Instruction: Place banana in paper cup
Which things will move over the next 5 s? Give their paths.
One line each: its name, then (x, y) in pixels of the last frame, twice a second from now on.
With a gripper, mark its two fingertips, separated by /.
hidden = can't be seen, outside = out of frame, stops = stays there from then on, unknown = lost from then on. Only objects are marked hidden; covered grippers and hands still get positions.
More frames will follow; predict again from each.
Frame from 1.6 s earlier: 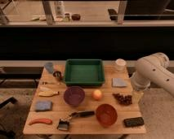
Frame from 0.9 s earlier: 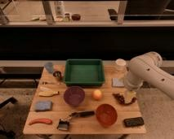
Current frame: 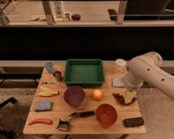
robot's right gripper: (126, 100)/(120, 80) (126, 100)/(120, 80) (126, 100)/(120, 80) (126, 100)/(120, 80) (126, 100)/(120, 80) (116, 100)/(109, 80) (109, 99)/(102, 80) (102, 99)/(94, 80) (92, 99)/(85, 80) (82, 98)/(75, 79) (74, 96)/(68, 78)

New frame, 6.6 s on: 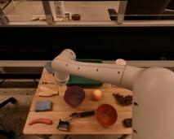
peeled yellow banana: (48, 92) (48, 92) (48, 92) (48, 92) (48, 92) (48, 92) (48, 92) (48, 92) (48, 92) (53, 88) (59, 84)
robot's right gripper: (61, 95)/(56, 78) (59, 95)/(55, 78) (56, 96)/(51, 79) (45, 97)/(40, 82) (49, 98)/(44, 82) (52, 98)/(47, 83) (51, 97)/(46, 82) (50, 98)/(45, 84) (48, 95)/(46, 88) (44, 83)/(44, 82) (54, 73)/(54, 72)

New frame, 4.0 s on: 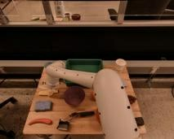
peeled yellow banana: (48, 92) (53, 88) (59, 84) (64, 81) (69, 77) (74, 73) (77, 72) (78, 73) (79, 74) (80, 75) (82, 76)
robot's right gripper: (48, 95)/(46, 88) (44, 83)/(44, 82) (54, 73)/(54, 72) (71, 71)/(71, 68) (71, 70)/(71, 69) (75, 72)/(75, 70) (75, 71)/(75, 70) (75, 73)/(75, 71) (79, 73)/(79, 72) (81, 75)/(81, 73) (81, 76)/(81, 74)

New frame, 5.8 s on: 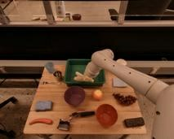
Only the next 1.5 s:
peeled yellow banana: (83, 78) (84, 78) (88, 77) (101, 68)
robot's right gripper: (84, 78)/(84, 77) (85, 79)/(85, 77) (90, 77)/(90, 75) (101, 69)/(101, 68)

